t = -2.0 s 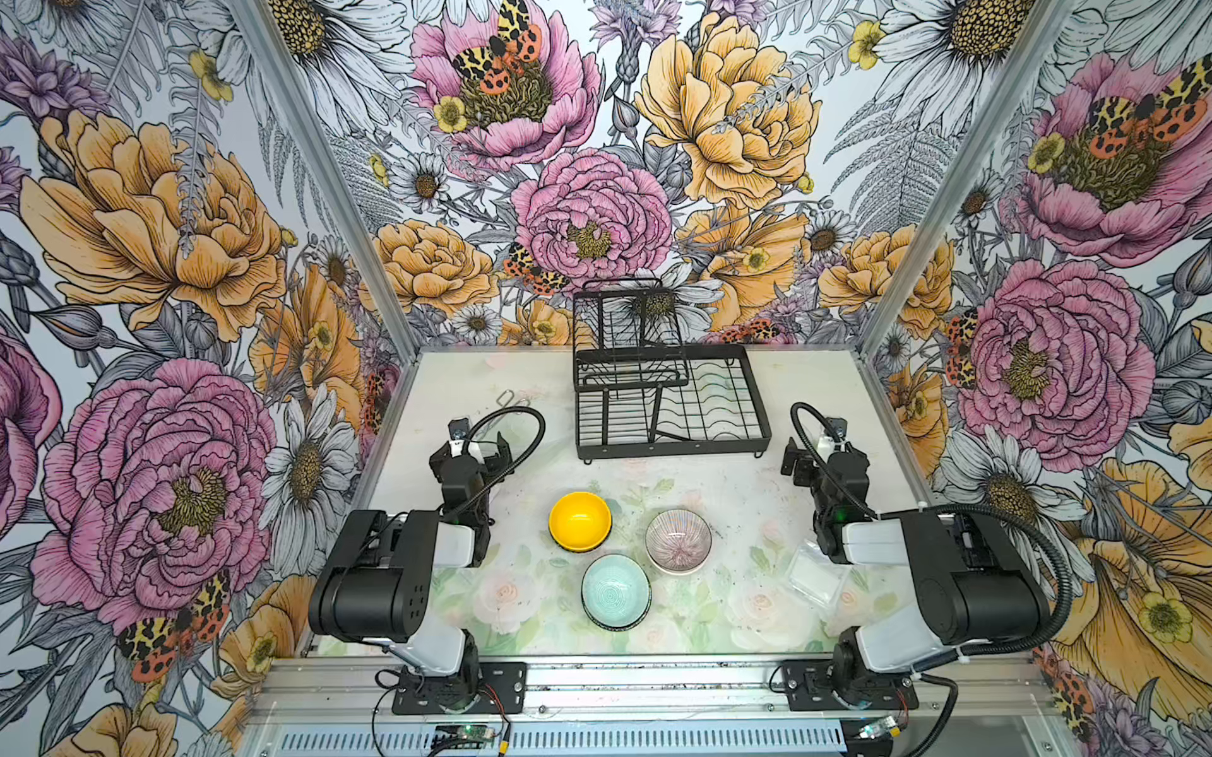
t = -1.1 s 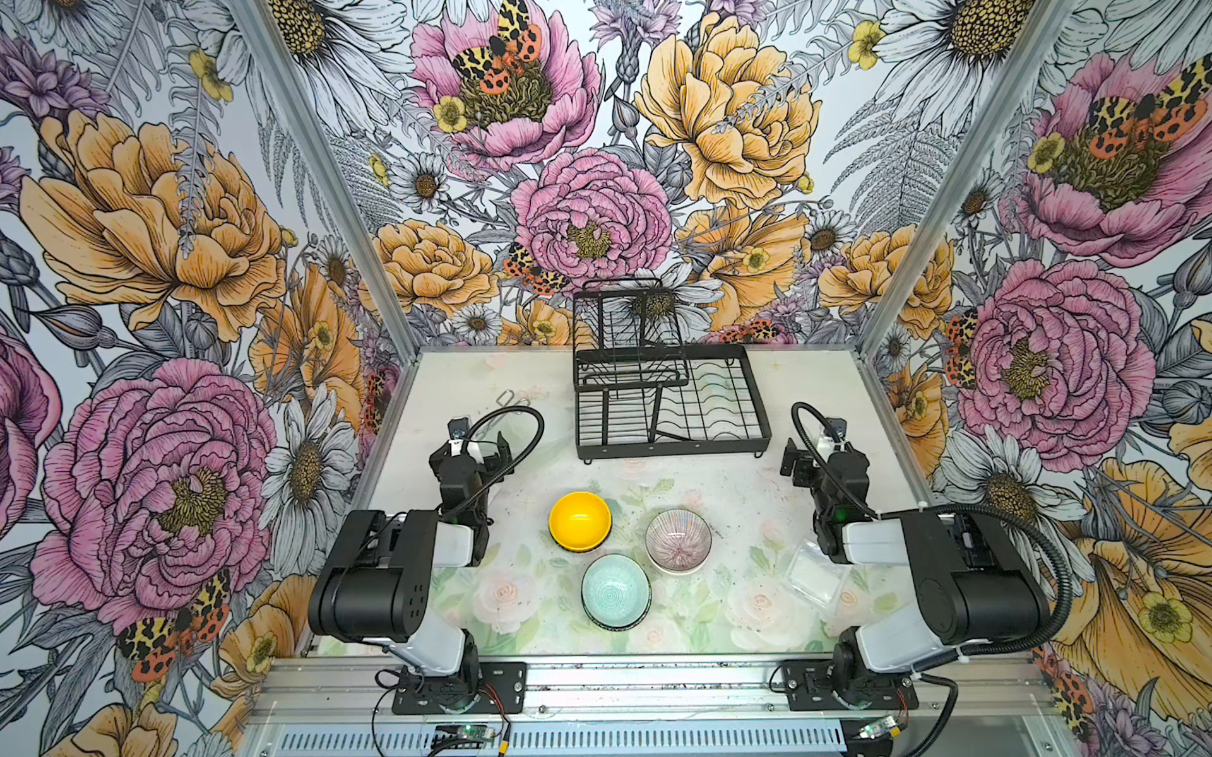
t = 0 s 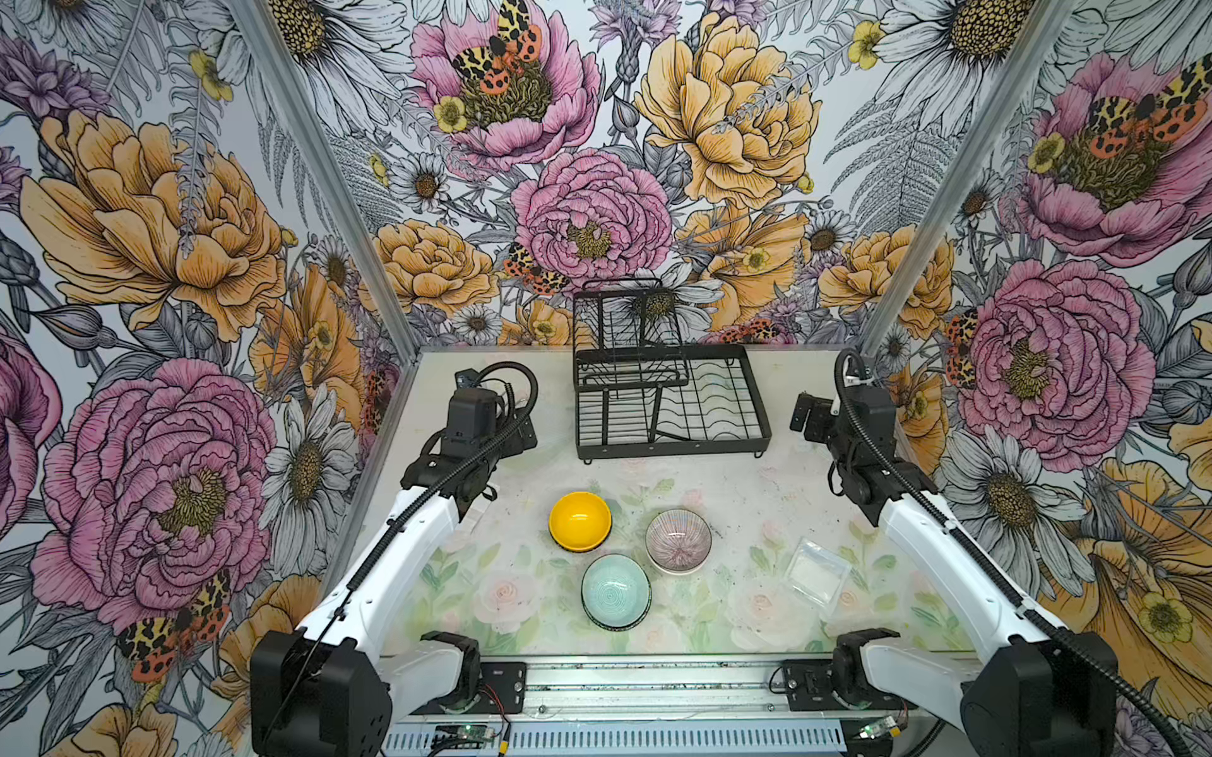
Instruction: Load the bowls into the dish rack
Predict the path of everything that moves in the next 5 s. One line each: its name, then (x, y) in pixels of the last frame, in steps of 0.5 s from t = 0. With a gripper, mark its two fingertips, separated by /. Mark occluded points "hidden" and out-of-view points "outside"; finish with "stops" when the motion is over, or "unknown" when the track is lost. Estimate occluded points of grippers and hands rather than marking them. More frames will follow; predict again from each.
yellow bowl: (579, 519) (579, 519) (579, 519) (580, 519) (581, 519) (581, 515) (579, 507) (586, 492) (624, 460) (652, 460) (663, 459)
robot's left gripper: (476, 431)/(526, 418) (513, 493)/(561, 481) (540, 519)/(564, 512) (543, 528)/(561, 523) (547, 531)/(558, 528) (551, 529)/(555, 528) (551, 528)/(554, 527) (549, 499)/(551, 499) (594, 461)/(596, 461) (622, 450)/(625, 451) (633, 452)/(635, 453)
robot's right gripper: (802, 397)/(858, 406) (782, 432)/(835, 440) (777, 439)/(828, 448) (775, 454)/(825, 464) (776, 455)/(825, 464) (776, 454)/(825, 464) (777, 454)/(826, 463) (766, 453)/(815, 461) (726, 436)/(768, 434) (697, 444)/(729, 438) (687, 439)/(710, 437)

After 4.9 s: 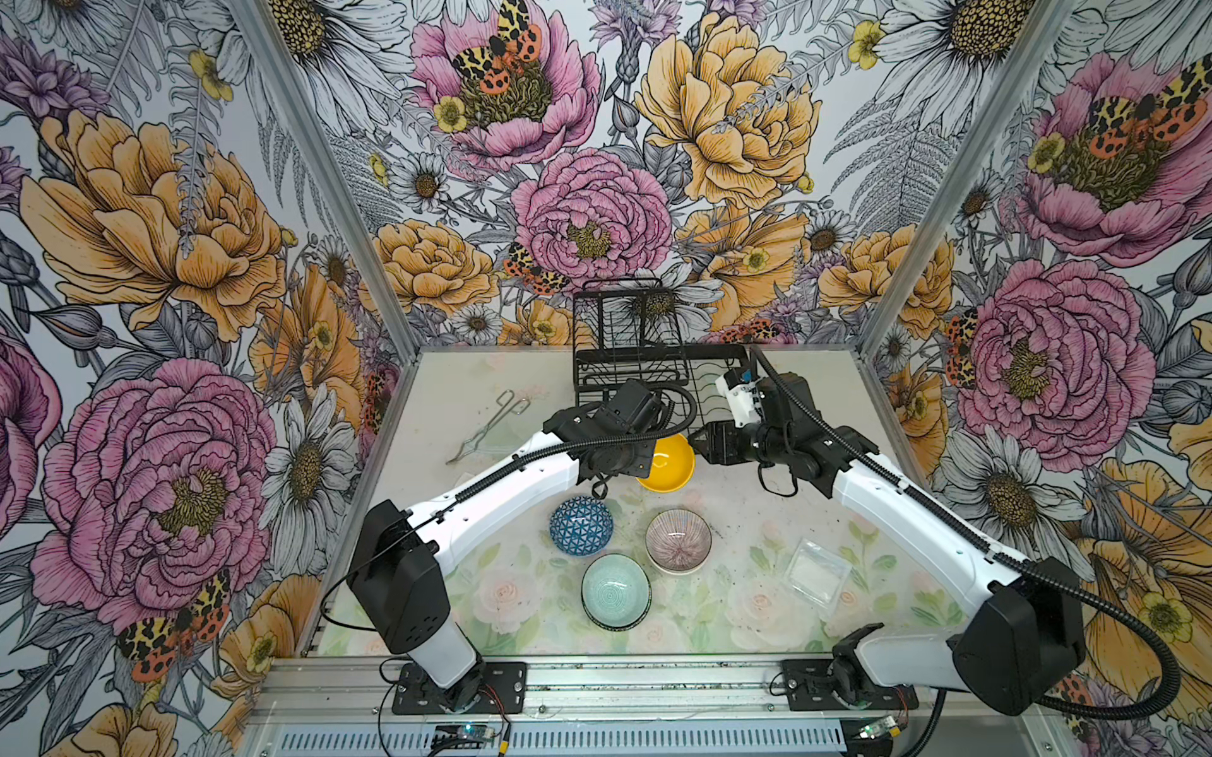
yellow bowl: (663, 460) (666, 457) (693, 440) (726, 419) (742, 400) (729, 383) (722, 366) (713, 357) (694, 359) (674, 359) (663, 358)
robot's left gripper: (632, 453)/(634, 453) (636, 449)/(638, 449) (646, 442)/(648, 442) (618, 405)/(671, 420) (493, 401)/(547, 395) (501, 421)/(549, 413) (514, 434)/(559, 426) (522, 438)/(565, 430) stops
robot's right gripper: (689, 440)/(713, 437) (682, 448)/(697, 446) (692, 448)/(695, 448) (733, 424)/(736, 423) (771, 382)/(775, 382) (754, 369)/(758, 368) (748, 341)/(751, 340) (743, 340)/(745, 338) (714, 346)/(716, 344) (694, 341)/(696, 339) (684, 343)/(686, 342)

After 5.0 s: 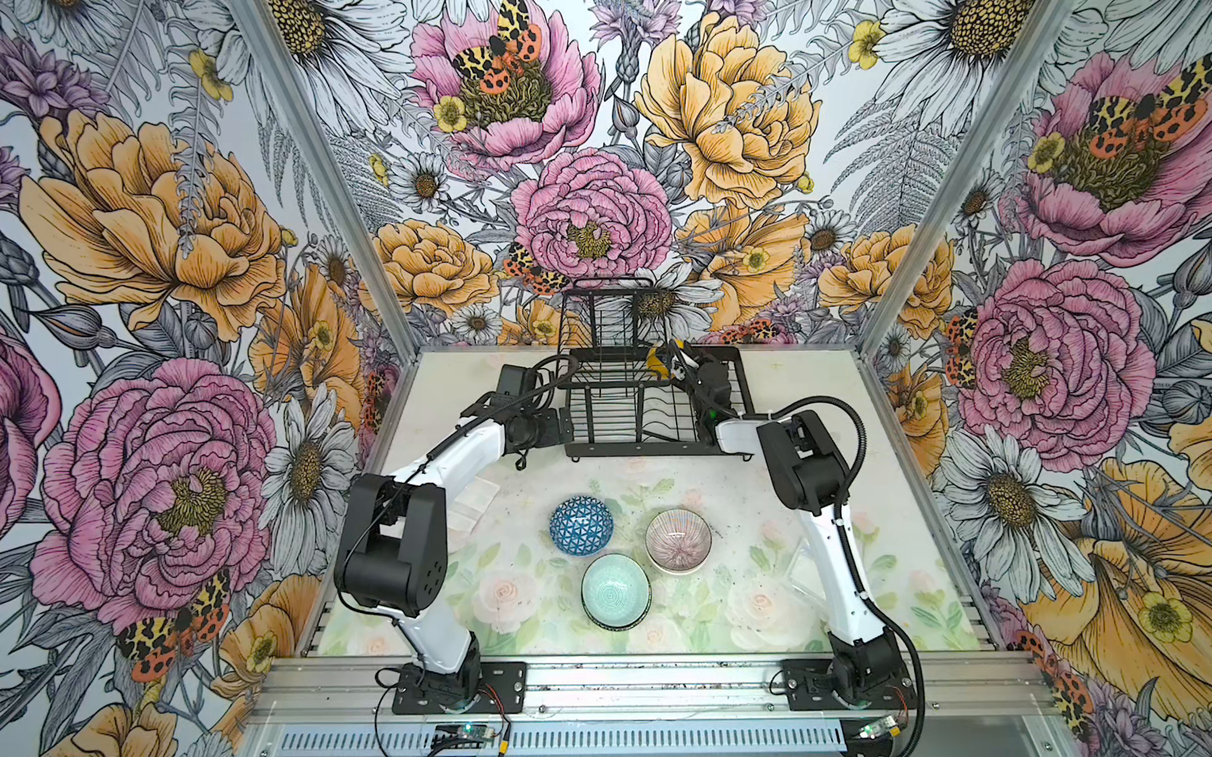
yellow bowl: (663, 358) (659, 356) (657, 354) (649, 360) (644, 365) (644, 373) stops
robot's left gripper: (530, 437)/(572, 429) (535, 442)/(576, 434) (536, 442)/(578, 434) (537, 441)/(578, 434) (538, 441)/(579, 434) (537, 441)/(579, 434) (530, 438)/(573, 430) (525, 439)/(568, 431) (514, 454)/(560, 446) (519, 471)/(565, 463) (527, 503)/(574, 496)
robot's right gripper: (684, 343)/(686, 342) (680, 341)/(682, 339) (677, 337)/(679, 336) (659, 348)/(661, 346) (659, 354)/(661, 352) (663, 358)/(665, 356) (665, 379)/(674, 369) (665, 387)/(684, 366) (675, 395)/(708, 366) (704, 395)/(752, 377) (740, 445)/(792, 440)

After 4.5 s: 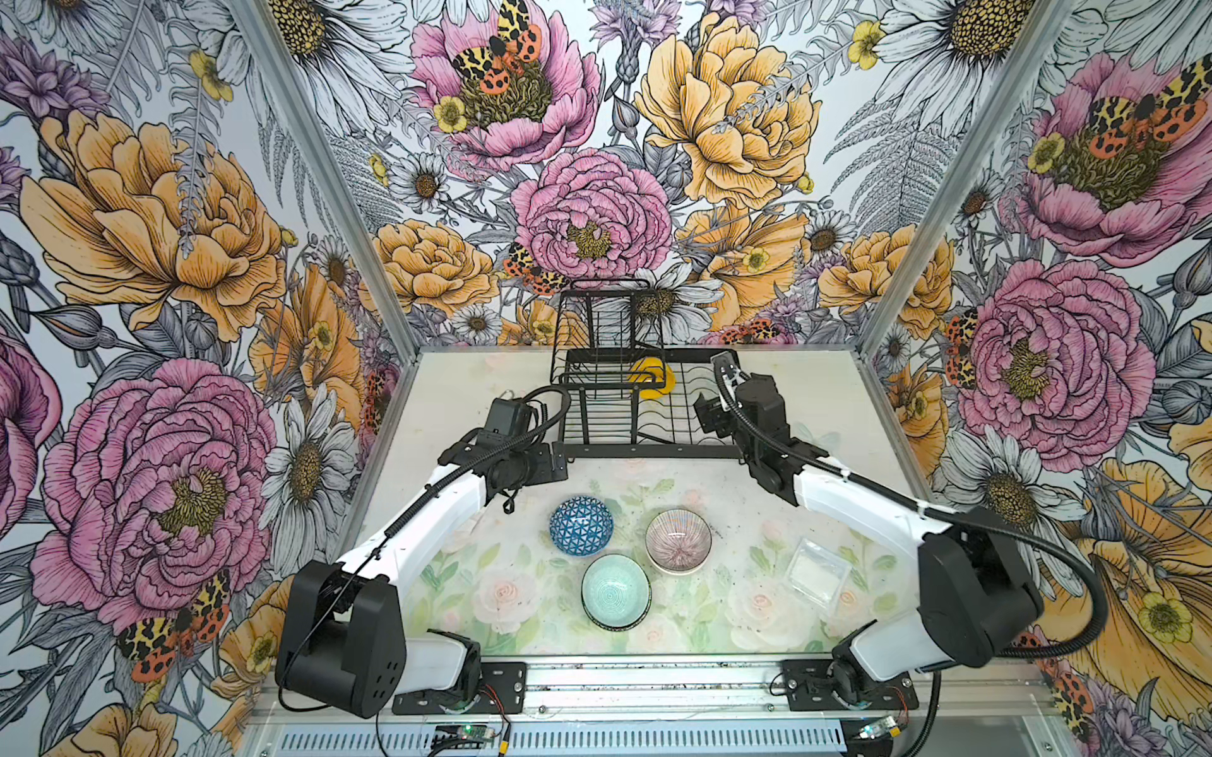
blue patterned bowl: (581, 524) (581, 524) (581, 524) (580, 523) (575, 518) (582, 490) (617, 460) (643, 457) (654, 459) stops
robot's left gripper: (519, 471)/(565, 463) (527, 503)/(574, 496) (534, 520)/(573, 513) (551, 527)/(566, 525) (559, 526)/(561, 526) (543, 489)/(545, 488) (592, 457)/(594, 457) (619, 451)/(622, 451) (629, 454)/(631, 454) stops
robot's right gripper: (704, 395)/(752, 377) (740, 445)/(792, 440) (740, 475)/(791, 475) (739, 479)/(790, 479) (737, 480)/(787, 479) (729, 478)/(778, 476) (705, 453)/(746, 447) (687, 455)/(716, 449) (678, 452)/(703, 448) (679, 451)/(687, 450) (682, 451)/(687, 451)

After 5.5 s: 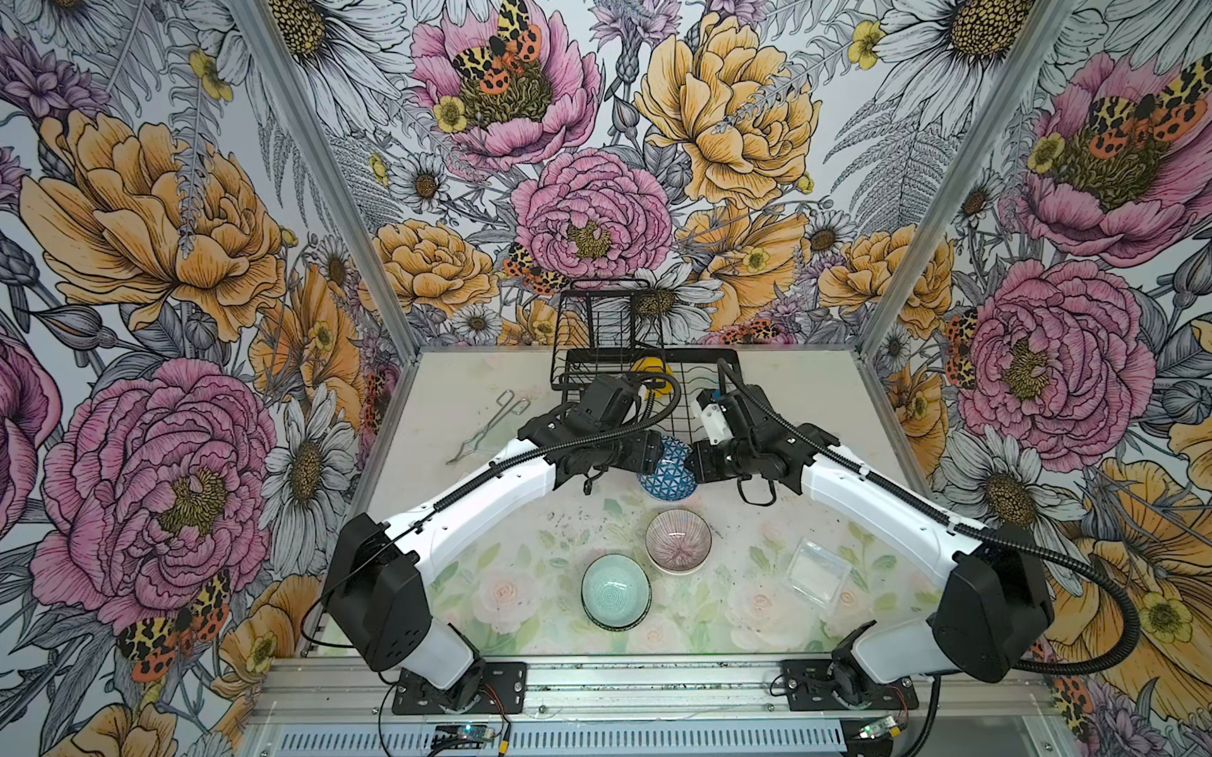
blue patterned bowl: (669, 469) (676, 469) (722, 443) (723, 392) (723, 352) (714, 348) (705, 357) (698, 363) stops
robot's left gripper: (627, 444)/(664, 451) (596, 424)/(646, 432) (524, 446)/(574, 442) (517, 454)/(566, 448) (519, 459)/(567, 453) stops
robot's right gripper: (686, 464)/(689, 463) (698, 461)/(701, 460) (749, 430)/(753, 429) (750, 375)/(753, 373) (747, 330)/(749, 329) (738, 330)/(741, 329) (728, 335)/(730, 334) (719, 344)/(721, 343) stops

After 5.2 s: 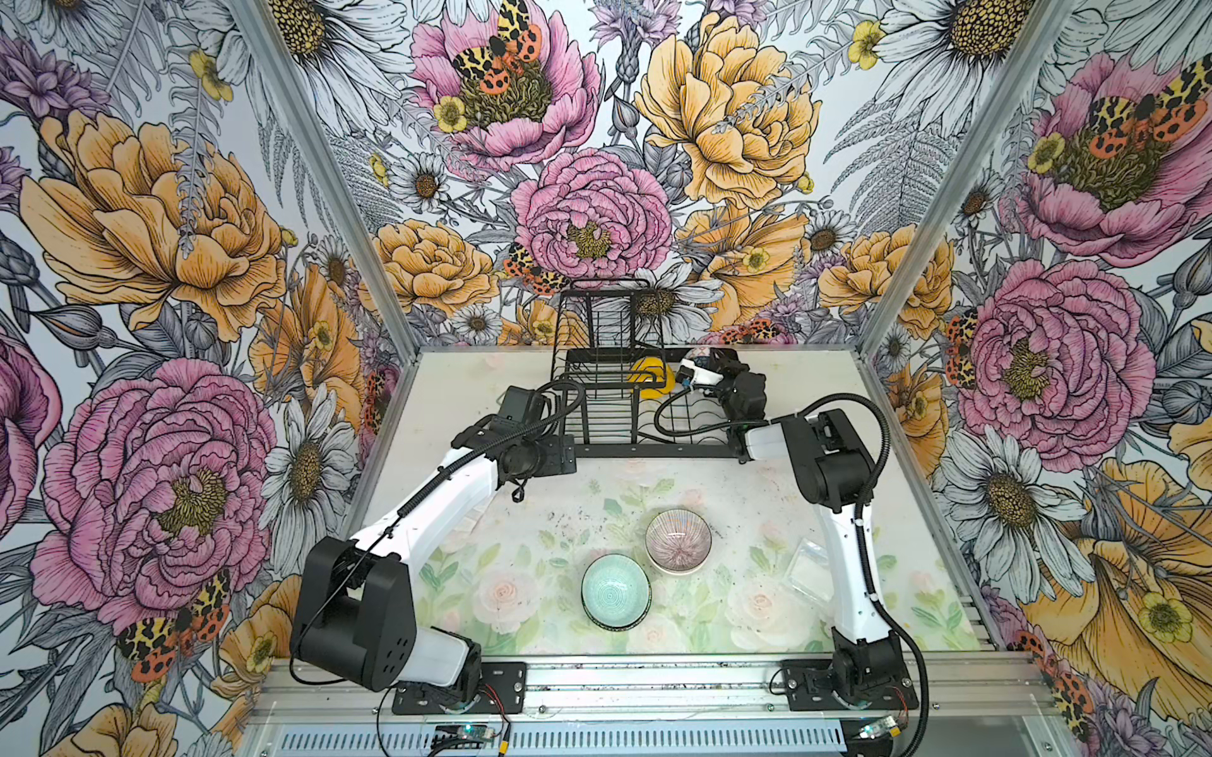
robot's left gripper: (526, 463)/(573, 457) (526, 463)/(573, 457) (526, 462)/(573, 456) (526, 461)/(573, 455) (533, 465)/(580, 462) (538, 473)/(586, 472) (549, 501)/(598, 502) (575, 542)/(615, 547) (589, 561)/(604, 562) (589, 568)/(596, 569) (590, 571)/(592, 572)
robot's right gripper: (714, 349)/(715, 347) (714, 350)/(715, 348) (711, 352)/(720, 340) (708, 361)/(731, 333) (708, 356)/(742, 329) (722, 359)/(777, 343) (700, 442)/(751, 437) (709, 464)/(758, 464) (711, 472)/(761, 472) stops

